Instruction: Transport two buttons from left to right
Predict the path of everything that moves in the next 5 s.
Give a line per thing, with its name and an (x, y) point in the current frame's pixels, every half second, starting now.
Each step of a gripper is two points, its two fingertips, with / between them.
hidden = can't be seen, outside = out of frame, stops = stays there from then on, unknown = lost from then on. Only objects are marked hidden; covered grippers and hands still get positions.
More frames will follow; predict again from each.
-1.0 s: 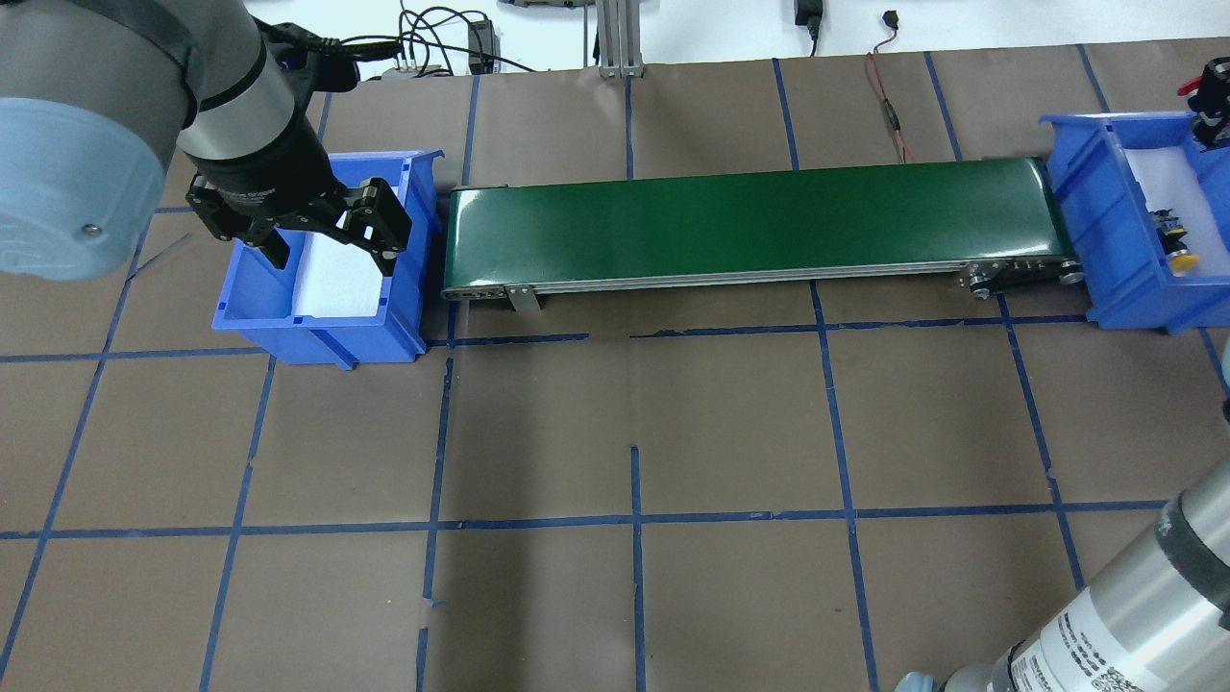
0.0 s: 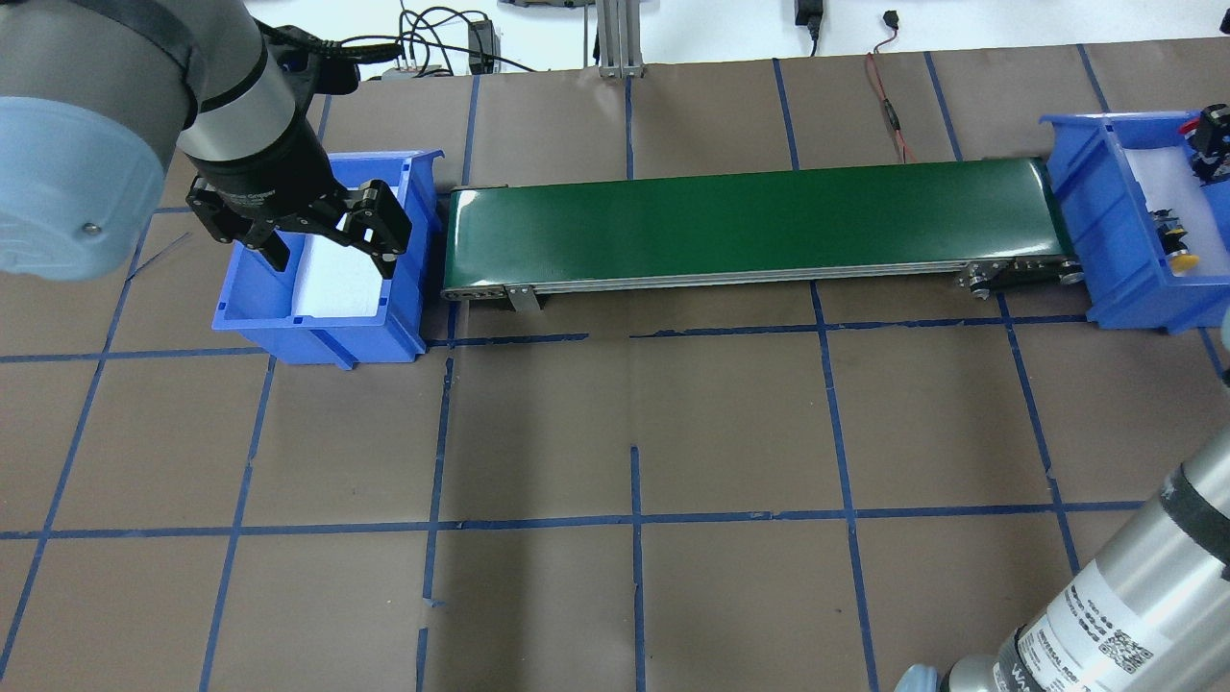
red push button: (1203, 133) (1171, 156) (1142, 177) hidden hidden hidden hidden hidden hidden hidden hidden
robot's right gripper: (1204, 173)/outside (1166, 191)/(1197, 186) (1160, 179)/(1201, 173) (1136, 121)/(1211, 106) (1008, 113)/(1086, 96) (863, 144)/(952, 132) (844, 159)/(935, 151) (816, 182)/(910, 175) (809, 203)/(903, 197) (813, 200)/(909, 193) (814, 185)/(909, 179)

